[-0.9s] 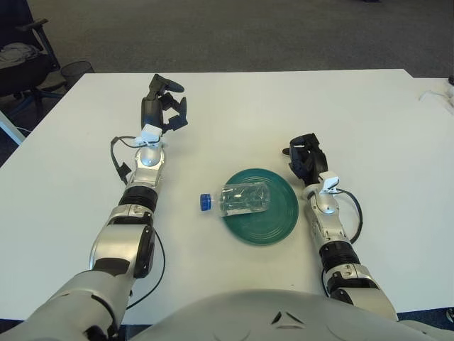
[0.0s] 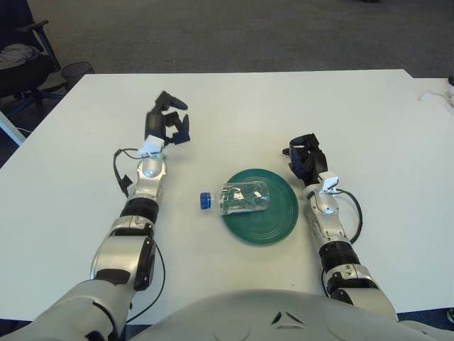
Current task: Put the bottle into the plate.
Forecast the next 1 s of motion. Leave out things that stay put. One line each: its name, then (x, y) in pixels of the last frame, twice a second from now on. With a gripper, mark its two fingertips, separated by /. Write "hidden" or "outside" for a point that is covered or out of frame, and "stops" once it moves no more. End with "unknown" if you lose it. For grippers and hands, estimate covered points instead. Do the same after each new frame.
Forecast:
left gripper: (187, 114)/(187, 107) (203, 141)/(204, 137) (210, 145)/(211, 140)

